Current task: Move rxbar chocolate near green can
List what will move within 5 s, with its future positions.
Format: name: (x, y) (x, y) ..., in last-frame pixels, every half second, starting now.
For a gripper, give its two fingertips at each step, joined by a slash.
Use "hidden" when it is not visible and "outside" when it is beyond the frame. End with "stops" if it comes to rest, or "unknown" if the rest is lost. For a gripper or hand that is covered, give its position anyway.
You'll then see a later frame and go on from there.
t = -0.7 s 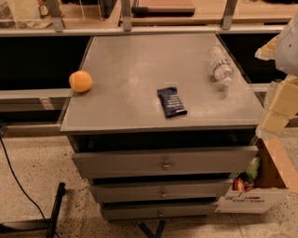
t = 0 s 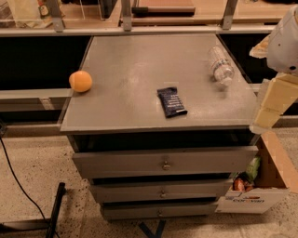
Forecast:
robot gripper with yellow fingers: (256, 131)/(250, 54) (245, 127)/(233, 56) (234, 123)/(217, 57) (223, 120)/(201, 59) (215, 116)/(193, 60) (211, 113)/(190, 60) (207, 112)/(187, 59) (203, 112)/(186, 60) (199, 113)/(183, 65) (195, 116)/(179, 70) (192, 119)/(176, 74)

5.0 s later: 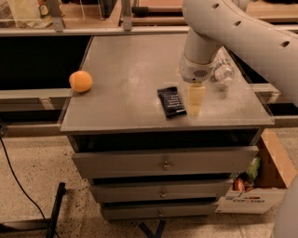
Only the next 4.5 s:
robot gripper with yellow fingers: (192, 119)/(176, 74) (186, 121)/(170, 77) (183, 122)/(168, 78) (182, 122)/(168, 79) (179, 116)/(170, 85) (176, 110)/(172, 91) (177, 111)/(173, 92) (179, 113)/(172, 89) (182, 117)/(171, 82) (188, 120)/(172, 74)

